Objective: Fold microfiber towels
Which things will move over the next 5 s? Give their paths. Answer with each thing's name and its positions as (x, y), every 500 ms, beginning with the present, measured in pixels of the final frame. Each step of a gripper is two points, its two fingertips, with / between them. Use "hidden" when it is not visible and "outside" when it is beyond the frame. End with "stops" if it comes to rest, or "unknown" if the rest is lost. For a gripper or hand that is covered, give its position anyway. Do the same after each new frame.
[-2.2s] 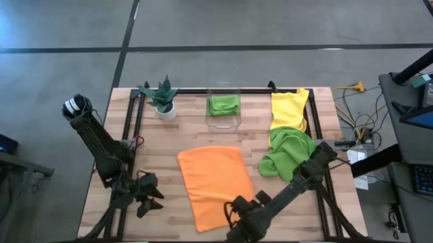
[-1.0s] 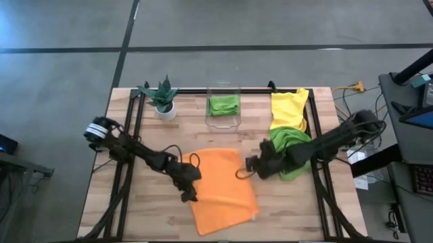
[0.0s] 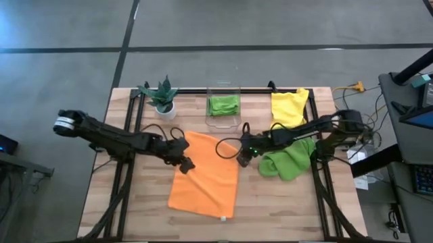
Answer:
orange microfiber towel: (206, 177) (206, 185) (204, 190) (202, 189) (200, 187) (198, 185) (198, 185) (198, 185) (198, 185) (198, 184) (198, 179)
robot's left gripper: (189, 162)/(194, 167) (196, 182)/(199, 185) (194, 192)/(195, 193) (187, 175)/(188, 175) (166, 202)/(166, 203) (154, 231)/(154, 231) (157, 234)/(156, 235) (171, 223)/(167, 230) (176, 217)/(170, 229) (174, 217)/(174, 217) (176, 208)/(176, 208)
robot's right gripper: (239, 156)/(242, 152) (229, 152)/(233, 149) (228, 156)/(232, 153) (231, 158)/(233, 155) (243, 203)/(242, 198) (238, 218)/(233, 210) (232, 214)/(231, 212) (230, 206)/(230, 205) (223, 203)/(223, 203) (229, 201)/(229, 201) (234, 201)/(233, 201)

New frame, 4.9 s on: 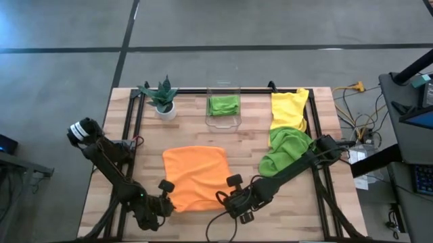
orange microfiber towel: (198, 180) (198, 179) (199, 178) (199, 177) (203, 172) (202, 145) (204, 137) (206, 137) (207, 130) (209, 139) (215, 164)
robot's left gripper: (175, 208)/(175, 208) (178, 207)/(178, 207) (179, 207)/(179, 207) (179, 207)/(179, 207) (177, 188)/(177, 188) (161, 135)/(161, 135) (165, 126)/(165, 126) (184, 175)/(184, 175) (178, 128)/(178, 128) (182, 157)/(182, 157) (182, 188)/(182, 188)
robot's right gripper: (231, 200)/(231, 200) (237, 207)/(236, 203) (241, 208)/(240, 205) (238, 200)/(238, 200) (244, 179)/(244, 179) (244, 129)/(244, 129) (245, 114)/(245, 114) (252, 174)/(252, 174) (252, 124)/(252, 124) (247, 156)/(247, 156) (242, 190)/(242, 190)

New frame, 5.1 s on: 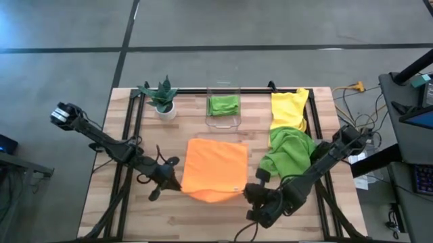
orange microfiber towel: (216, 169) (216, 165) (216, 161) (217, 159) stops
robot's left gripper: (183, 190)/(183, 190) (187, 176)/(187, 176) (187, 160)/(187, 160) (190, 151)/(190, 151) (190, 144)/(190, 144) (187, 136)/(191, 143) (186, 160)/(189, 168) (190, 169)/(188, 180) (194, 169)/(192, 180) (194, 168)/(192, 178) (191, 171)/(191, 172)
robot's right gripper: (242, 191)/(242, 191) (249, 179)/(249, 179) (251, 162)/(251, 162) (251, 149)/(251, 149) (251, 145)/(252, 144) (248, 146)/(252, 142) (237, 173)/(240, 169) (248, 177)/(248, 168) (248, 179)/(247, 169) (248, 179)/(248, 170) (248, 174)/(248, 172)

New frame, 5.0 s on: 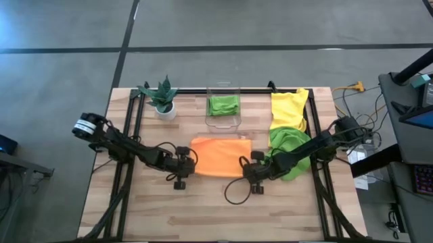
orange microfiber towel: (220, 157) (217, 169) (215, 173) (214, 169) (215, 166) (215, 164) stops
robot's left gripper: (191, 171)/(191, 172) (187, 184)/(187, 184) (186, 184)/(186, 184) (183, 170)/(183, 170) (186, 165)/(186, 165) (181, 157)/(182, 164) (178, 160)/(181, 167) (178, 171)/(182, 172) (179, 170)/(184, 170) (184, 177)/(188, 179) (187, 174)/(191, 174)
robot's right gripper: (248, 174)/(248, 172) (248, 184)/(248, 184) (248, 182)/(248, 182) (245, 164)/(245, 164) (246, 159)/(246, 159) (248, 157)/(249, 153) (226, 168)/(228, 163) (210, 176)/(211, 172) (212, 176)/(213, 172) (214, 174)/(214, 170) (214, 171)/(214, 171)

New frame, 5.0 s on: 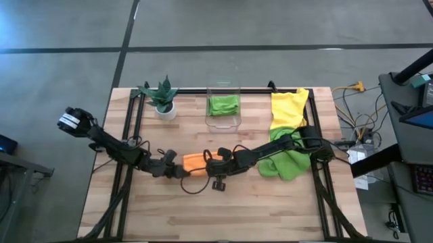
robot's left gripper: (187, 174)/(191, 174) (183, 172)/(187, 172) (183, 172)/(187, 172) (182, 172)/(186, 172) (182, 173)/(186, 174) (182, 174)/(186, 174) (182, 174)/(186, 175) (182, 174)/(186, 175) (184, 172)/(187, 173) (186, 159)/(187, 159) (189, 157)/(192, 157)
robot's right gripper: (214, 171)/(214, 171) (214, 171)/(214, 171) (213, 167)/(213, 167) (212, 172)/(213, 168) (213, 167)/(214, 161) (214, 170)/(215, 163) (216, 169)/(217, 166) (215, 161)/(215, 161) (214, 155)/(214, 155) (210, 154)/(210, 154) (203, 156)/(203, 156)

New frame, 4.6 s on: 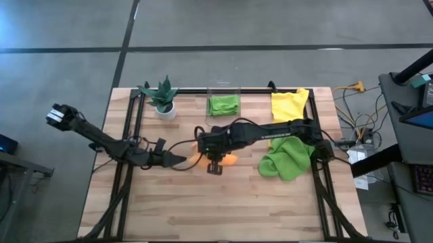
orange microfiber towel: (213, 157) (209, 160) (208, 161) (220, 169) (225, 175) (216, 172) (221, 173) (221, 173) (223, 170) stops
robot's left gripper: (186, 158)/(187, 159) (191, 156)/(194, 157) (201, 162)/(204, 163) (199, 166)/(202, 167) (198, 170)/(201, 172) (179, 164)/(182, 167) (173, 153)/(176, 155) (180, 162)/(183, 165) (195, 178)/(198, 182) (196, 180)/(199, 183) (200, 154)/(204, 159)
robot's right gripper: (209, 155)/(209, 155) (200, 156)/(200, 156) (196, 154)/(196, 154) (216, 167)/(216, 167) (221, 178)/(221, 178) (213, 172)/(213, 172) (221, 176)/(221, 175) (220, 173)/(222, 166) (228, 169)/(229, 164) (226, 166)/(228, 162) (240, 184)/(242, 182)

